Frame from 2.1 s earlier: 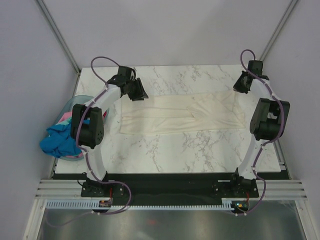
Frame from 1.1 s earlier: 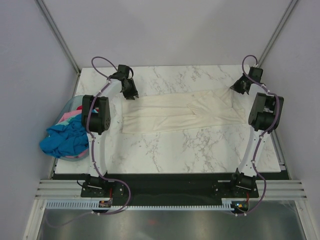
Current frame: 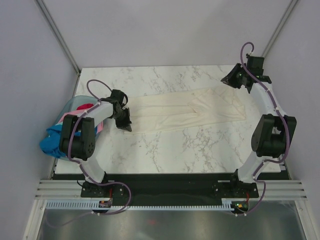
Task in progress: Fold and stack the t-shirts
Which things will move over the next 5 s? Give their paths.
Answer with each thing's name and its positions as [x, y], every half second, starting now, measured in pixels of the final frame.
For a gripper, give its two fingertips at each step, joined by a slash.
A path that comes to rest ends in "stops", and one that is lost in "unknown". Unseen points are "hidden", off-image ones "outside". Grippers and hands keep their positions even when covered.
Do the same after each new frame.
cream t-shirt: [185, 111] [185, 111] [184, 112] [183, 113] [181, 113] [181, 113] [179, 115] [179, 115] [179, 115] [179, 115] [183, 113]
robot's left gripper: [131, 130]/[131, 130] [126, 132]/[126, 132] [126, 135]/[126, 135] [128, 134]/[128, 134] [142, 112]/[142, 112] [139, 118]/[139, 118] [136, 125]/[136, 125] [133, 125]/[134, 125] [139, 116]/[140, 116] [140, 118]/[141, 118] [139, 119]/[141, 118]
robot's right gripper: [222, 80]/[223, 81] [214, 88]/[215, 89] [214, 90]/[216, 91] [218, 96]/[220, 97] [225, 113]/[227, 115] [234, 118]/[237, 121] [235, 117]/[238, 120] [234, 120]/[237, 123] [232, 115]/[235, 120] [233, 117]/[234, 118] [238, 103]/[238, 103]

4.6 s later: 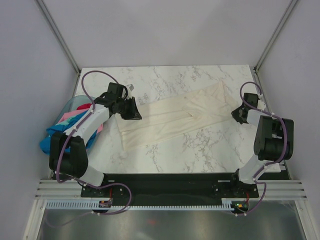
cream t-shirt: [179, 115] [184, 112] [187, 110] [187, 110] [187, 113] [185, 120] [183, 125] [183, 124] [185, 122] stops
robot's left gripper: [140, 118]/[141, 118] [139, 119]/[141, 118] [137, 123]/[140, 123] [133, 122]/[137, 121] [134, 126]/[134, 126] [135, 148]/[135, 148] [135, 145]/[138, 144] [140, 132]/[144, 132] [142, 131]/[146, 130] [145, 139]/[149, 138] [150, 147]/[150, 147]
robot's right gripper: [234, 116]/[234, 116] [240, 99]/[240, 99] [238, 96]/[241, 100] [235, 96]/[240, 101] [234, 95]/[240, 101] [229, 100]/[235, 106] [227, 99]/[232, 104] [228, 88]/[231, 92] [228, 81]/[228, 81] [228, 85]/[231, 90] [228, 85]/[232, 90]

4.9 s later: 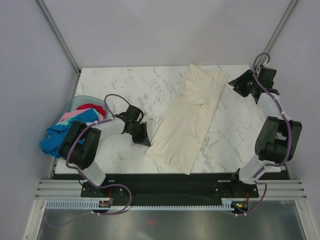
cream t-shirt: [187, 119] [183, 127] [180, 129] [179, 130] [181, 126] [185, 119] [185, 119] [181, 125] stops
robot's left gripper: [150, 145]/[150, 145] [144, 157]/[144, 157] [143, 160]/[143, 160] [140, 154]/[142, 154] [140, 144]/[144, 143] [151, 147]/[156, 146] [156, 151]/[156, 151] [152, 159]/[152, 159] [151, 146]/[153, 146] [160, 120]/[163, 119] [173, 95]/[176, 94]
robot's right gripper: [229, 83]/[233, 89] [220, 102]/[225, 107] [215, 93]/[221, 97] [212, 90]/[216, 94] [210, 86]/[210, 86] [208, 78]/[211, 81] [212, 93]/[217, 97] [207, 95]/[210, 97] [203, 88]/[203, 88] [200, 92]/[200, 92] [190, 95]/[190, 95]

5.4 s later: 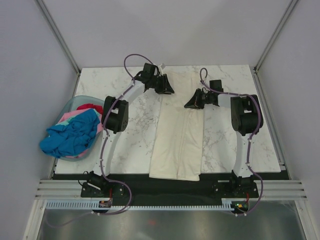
cream t-shirt: [180, 127] [179, 126] [177, 125] [174, 122] stops
robot's left gripper: [171, 93]/[174, 92] [170, 91]/[172, 90] [165, 91]/[167, 90] [159, 89]/[161, 88] [152, 86]/[155, 84] [166, 121]/[170, 121] [172, 156]/[176, 157] [178, 164]/[180, 164] [178, 166]/[178, 166] stops
robot's right gripper: [185, 107]/[185, 107] [187, 97]/[188, 97] [191, 92]/[193, 93] [194, 96]/[196, 97] [194, 123]/[194, 123] [194, 145]/[194, 145] [187, 121]/[188, 121] [179, 109]/[182, 110] [176, 108]/[178, 108] stops

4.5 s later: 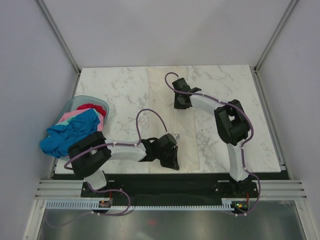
robot's left gripper: [179, 168]/[179, 168] [179, 168]/[179, 168] [179, 169]/[179, 169] [178, 169]/[179, 169] [176, 161]/[178, 162] [181, 157]/[183, 157] [180, 163]/[181, 163] [179, 163]/[180, 163] [181, 163]/[182, 163] [179, 164]/[181, 164] [160, 149]/[164, 149]
robot's right gripper: [177, 108]/[179, 108] [177, 108]/[177, 108] [176, 108]/[176, 108] [174, 110]/[176, 110] [187, 116]/[187, 116] [198, 150]/[198, 150] [194, 161]/[194, 161] [196, 164]/[196, 164] [197, 164]/[197, 164] [197, 167]/[197, 167] [198, 163]/[200, 164]

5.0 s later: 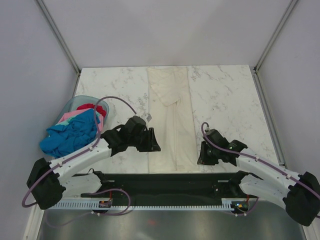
cream t-shirt: [173, 121] [173, 121] [173, 121] [173, 121] [173, 121] [173, 121] [172, 120] [172, 116] [170, 110] [169, 106] [168, 103]
robot's left gripper: [156, 150]/[160, 149] [142, 169]/[146, 169] [146, 171]/[150, 170] [148, 170]/[150, 170] [150, 171]/[150, 171] [150, 171]/[150, 171] [151, 168]/[151, 168] [154, 154]/[154, 154] [156, 130]/[156, 130] [155, 109]/[155, 109] [152, 103]/[152, 103]
robot's right gripper: [197, 163]/[200, 164] [198, 166]/[201, 167] [197, 166]/[200, 166] [197, 167]/[200, 167] [197, 168]/[200, 169] [199, 168]/[199, 168] [199, 164]/[199, 164] [193, 149]/[193, 149] [189, 125]/[189, 125] [187, 106]/[187, 106] [187, 101]/[187, 101]

